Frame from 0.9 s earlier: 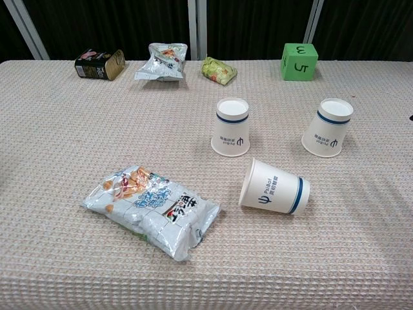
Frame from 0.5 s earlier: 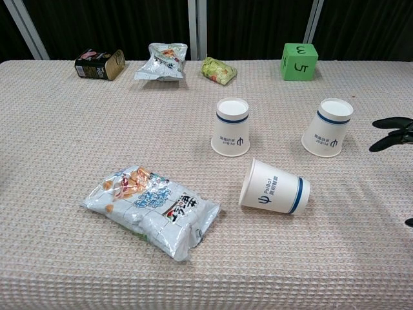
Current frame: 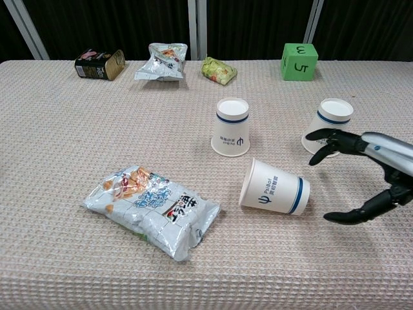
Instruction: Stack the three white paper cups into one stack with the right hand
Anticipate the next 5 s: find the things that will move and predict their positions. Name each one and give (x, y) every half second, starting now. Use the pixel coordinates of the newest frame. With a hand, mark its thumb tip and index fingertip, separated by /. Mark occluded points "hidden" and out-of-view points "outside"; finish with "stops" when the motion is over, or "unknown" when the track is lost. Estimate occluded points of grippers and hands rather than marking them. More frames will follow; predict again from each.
white paper cup with blue stripe: (274, 188) (274, 187) (286, 136) (279, 63) (253, 78) (235, 101) (231, 121) stops
white paper cup with blue stripe: (327, 128) (327, 128) (327, 128) (327, 128) (327, 128) (327, 128) (327, 128) (327, 128) (327, 128) (325, 112) (273, 52)
silver and black five-fingered robot hand: (324, 216)/(310, 163) (274, 215)/(274, 171) (290, 159)/(284, 117) (300, 70)/(268, 46) (273, 80)/(238, 55) (259, 94)/(213, 53) (288, 87)/(237, 8) (360, 117)/(332, 56) (350, 147)/(331, 99) (334, 118)/(322, 85) (281, 54)/(271, 19)

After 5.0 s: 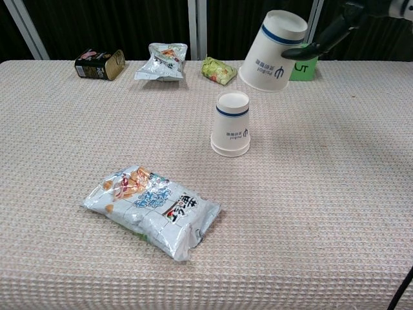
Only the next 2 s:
white paper cup with blue stripe: (273, 52) (239, 75) (237, 106) (236, 124) (236, 124)
silver and black five-fingered robot hand: (281, 54)/(271, 19) (244, 77)/(240, 40) (247, 106)/(236, 71) (274, 109)/(254, 53) outside

